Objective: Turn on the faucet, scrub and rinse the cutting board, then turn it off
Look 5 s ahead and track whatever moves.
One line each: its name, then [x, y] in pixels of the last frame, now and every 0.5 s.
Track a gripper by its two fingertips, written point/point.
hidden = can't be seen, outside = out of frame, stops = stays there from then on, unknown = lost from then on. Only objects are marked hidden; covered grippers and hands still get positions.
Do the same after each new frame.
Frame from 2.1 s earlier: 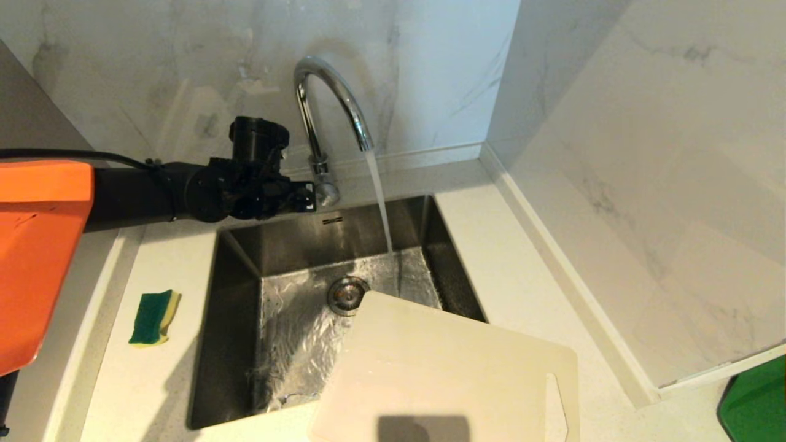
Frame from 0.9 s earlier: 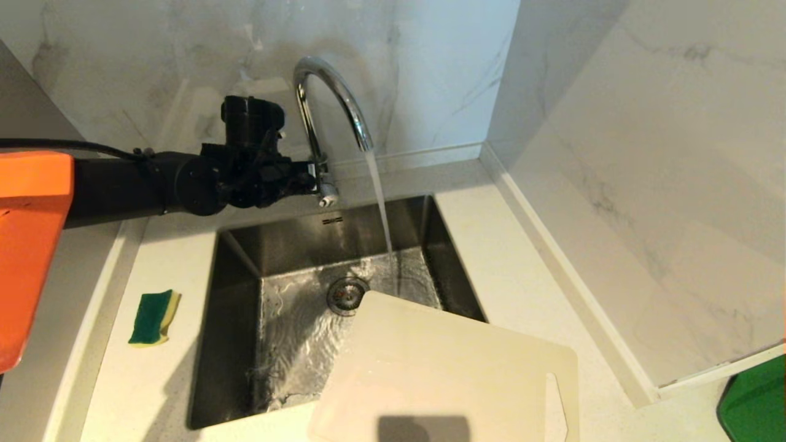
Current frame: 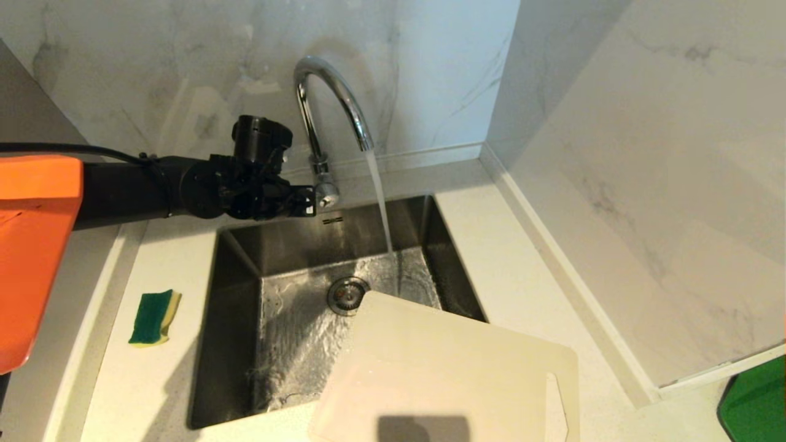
robot's left gripper: [297, 209]/[298, 209] [295, 205]/[296, 205] [295, 199]/[296, 199] [295, 195]/[296, 195] [294, 190]/[295, 190] [287, 200]/[288, 200] [287, 201]/[288, 200] [292, 198]/[293, 198] [296, 195]/[297, 195] [297, 190]/[298, 190] [296, 187]/[297, 187]

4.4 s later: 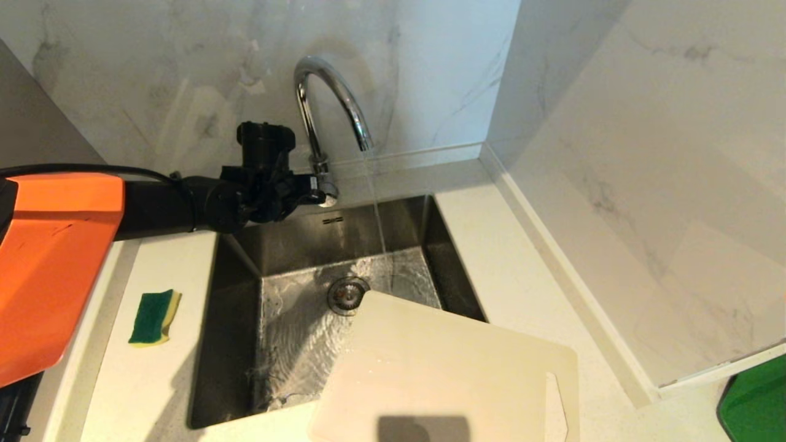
robot's left gripper: [297, 191]/[298, 191] [297, 187]/[298, 187] [286, 183]/[287, 183] [196, 165]/[197, 165] [59, 160]/[61, 160] outside outside outside outside outside outside

